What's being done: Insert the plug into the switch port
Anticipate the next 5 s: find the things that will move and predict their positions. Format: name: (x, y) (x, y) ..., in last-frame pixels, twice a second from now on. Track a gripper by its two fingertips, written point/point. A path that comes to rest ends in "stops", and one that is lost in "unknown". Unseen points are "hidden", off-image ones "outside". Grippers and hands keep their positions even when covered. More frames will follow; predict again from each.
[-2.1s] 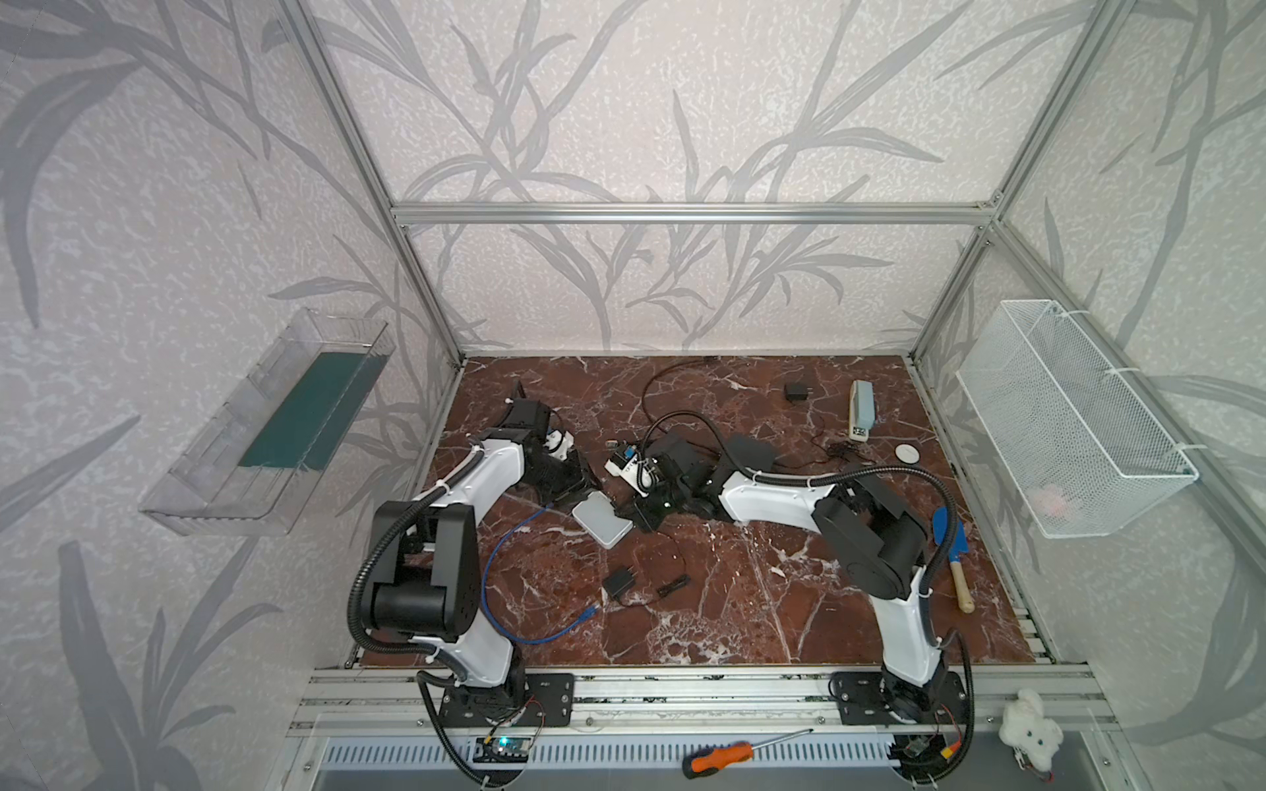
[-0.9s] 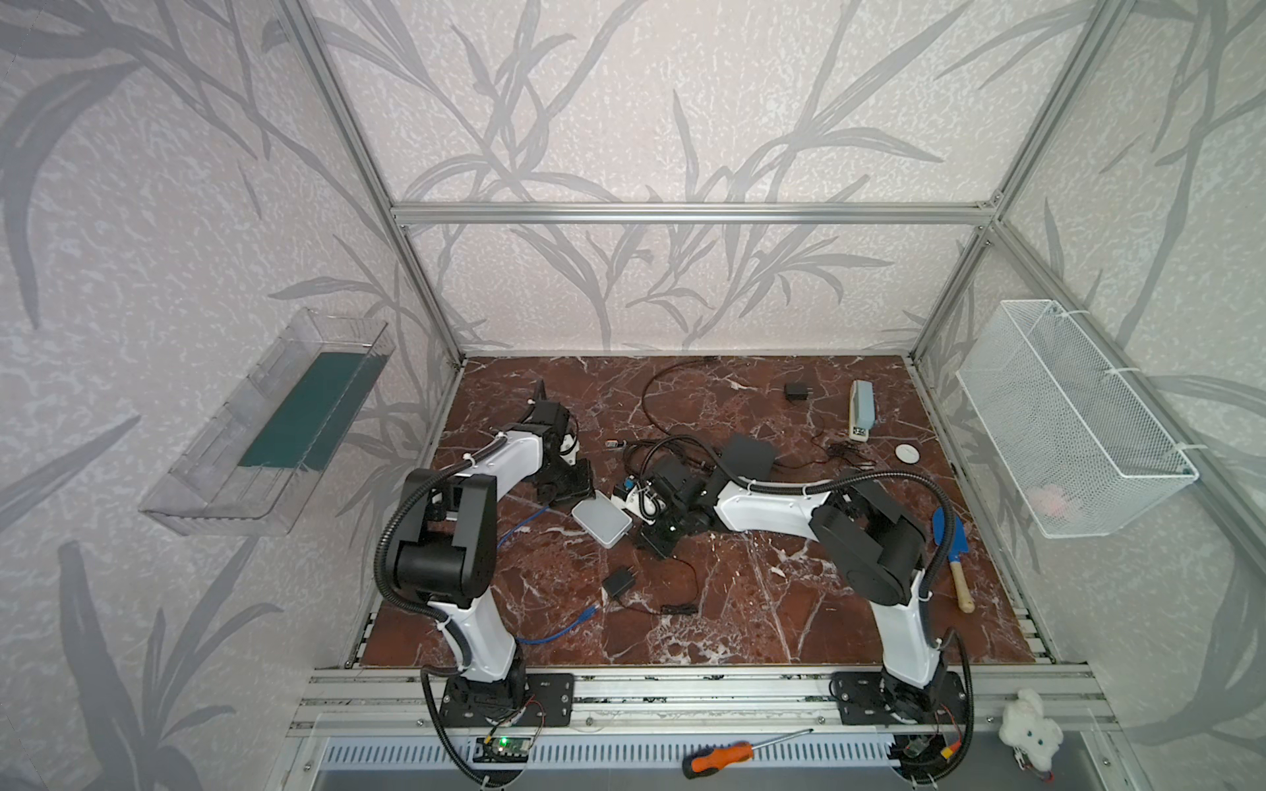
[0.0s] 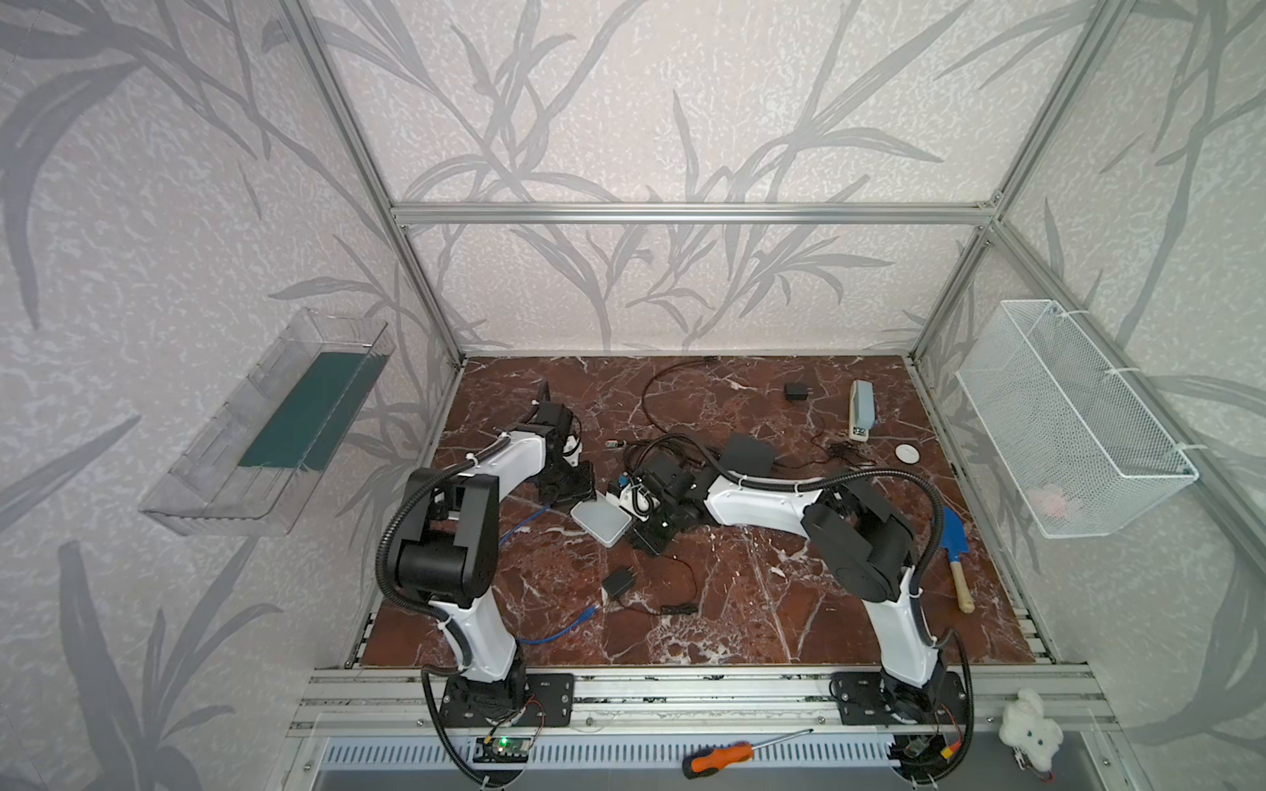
right gripper: (629, 536)/(637, 544) (639, 524)/(647, 532) (641, 521)/(649, 529) (641, 520)/(649, 528) (644, 520)/(652, 527) (647, 519)/(655, 527) (651, 516)/(659, 524) stops

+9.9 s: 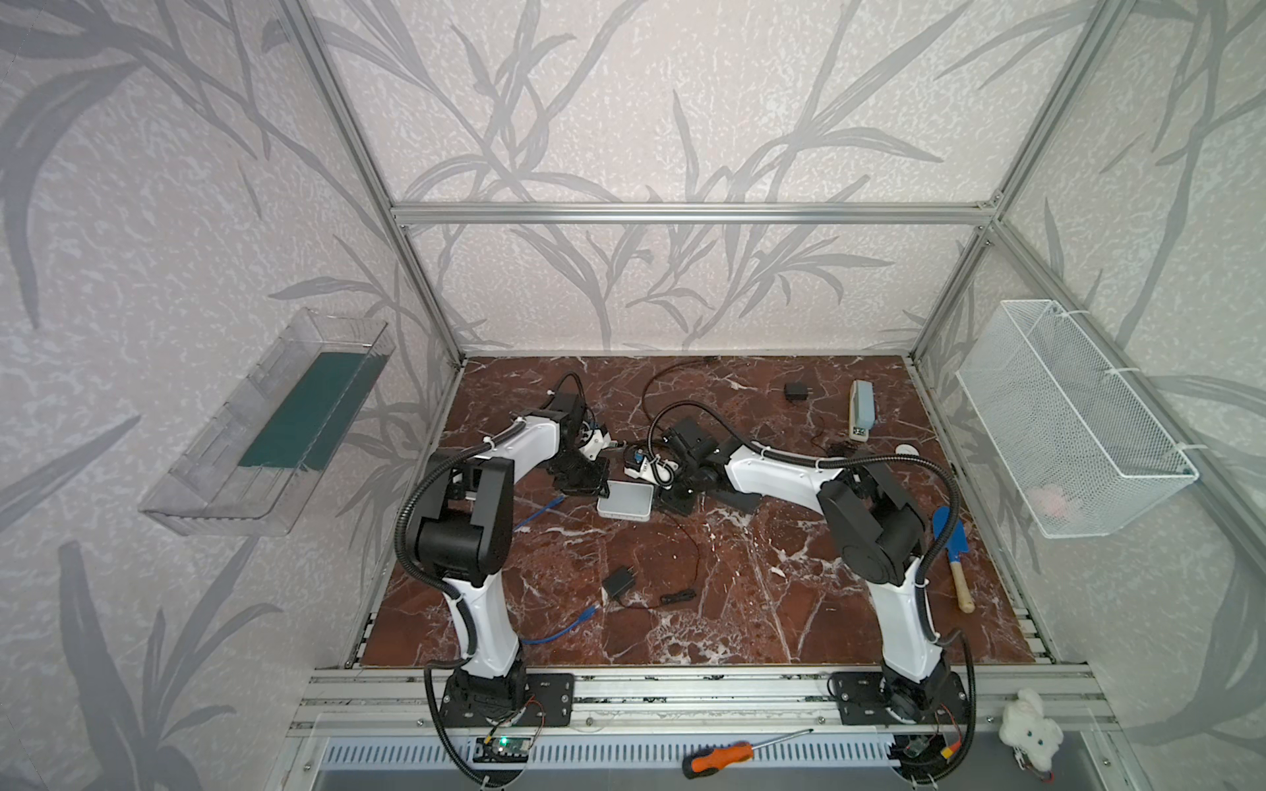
left gripper: (594, 500)/(611, 492) (594, 500)/(611, 492) (595, 498)/(612, 490) (599, 496)/(617, 489) (603, 496)/(621, 490) (606, 496)/(624, 487) (618, 492)/(636, 483) (628, 488)/(641, 479) stops
right gripper: (655, 500)/(661, 508) (653, 502)/(659, 510) (663, 505)/(670, 513) (667, 506)/(675, 514) (660, 502)/(668, 510) (654, 494)/(661, 502) (647, 484)/(654, 492) stops

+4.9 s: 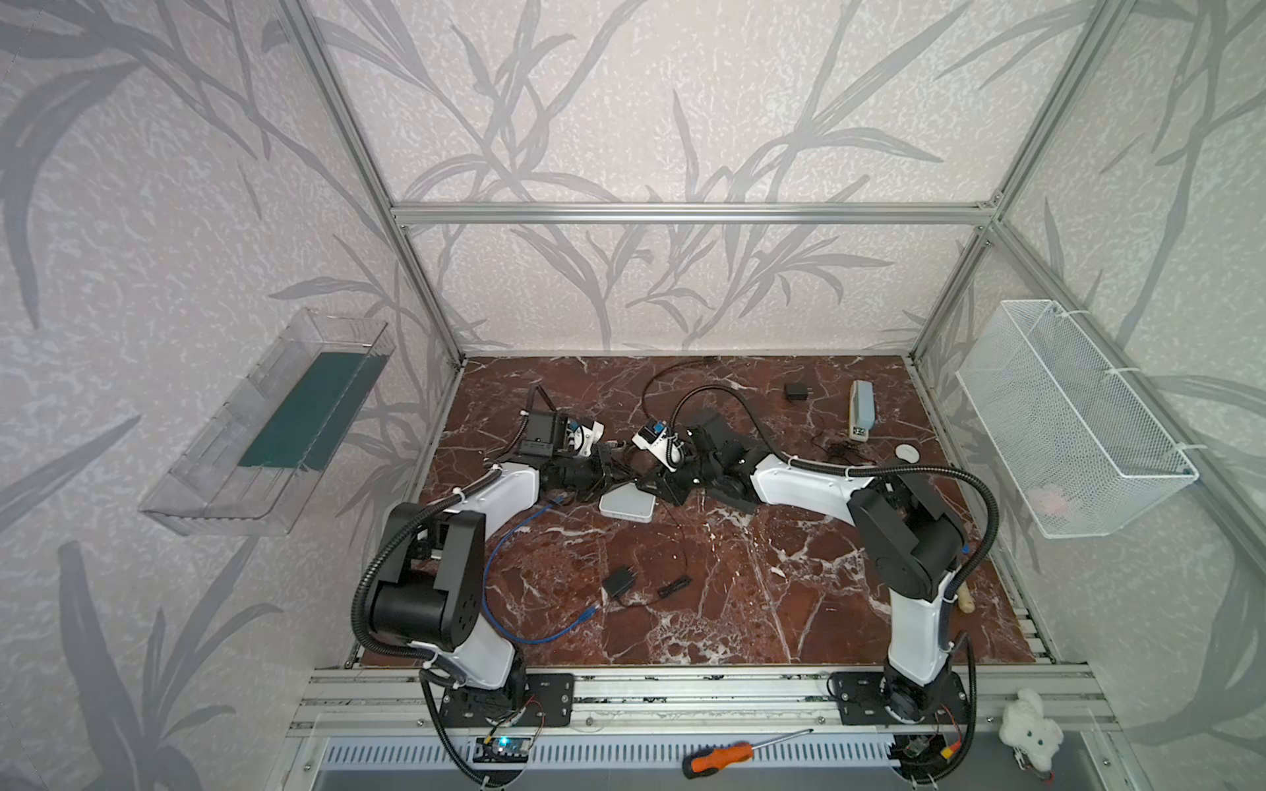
left gripper: (631, 483)/(639, 475) (631, 483)/(639, 475) (631, 483)/(639, 475) (630, 484)/(638, 475) (629, 484)/(637, 475) (624, 485)/(635, 475) (599, 488)/(616, 478) stops
right gripper: (639, 481)/(645, 488) (641, 490)/(647, 498) (637, 481)/(643, 488) (636, 482)/(642, 490) (635, 483)/(641, 490) (640, 485)/(646, 493) (667, 500)/(675, 508) stops

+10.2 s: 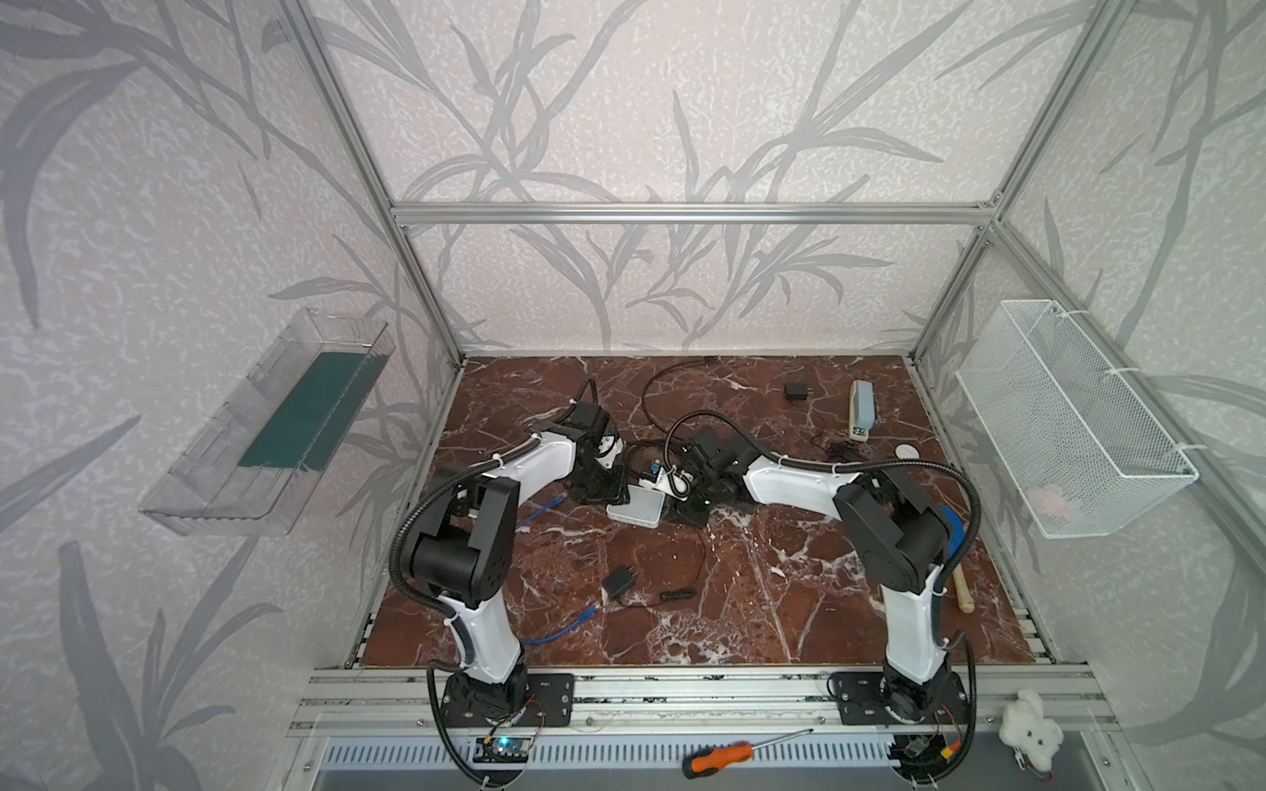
blue ethernet cable: (518, 579) (518, 579) (518, 579) (518, 578) (530, 557) (578, 492) (591, 490) stops
left gripper: (605, 506)/(629, 500) (584, 553)/(615, 551) (581, 592)/(605, 585) (580, 608)/(597, 600) (587, 543)/(602, 540) (618, 484)/(630, 478) (633, 484)/(643, 477) (629, 493)/(641, 484) (604, 499)/(623, 489) (567, 474)/(592, 468) (570, 453)/(594, 449)
right gripper: (665, 510)/(672, 518) (677, 505)/(690, 516) (681, 505)/(694, 517) (683, 505)/(696, 517) (679, 488)/(692, 501) (663, 450)/(672, 464) (645, 455)/(651, 469) (644, 461)/(650, 471) (652, 472)/(658, 480) (655, 480)/(661, 487) (657, 483)/(663, 490)

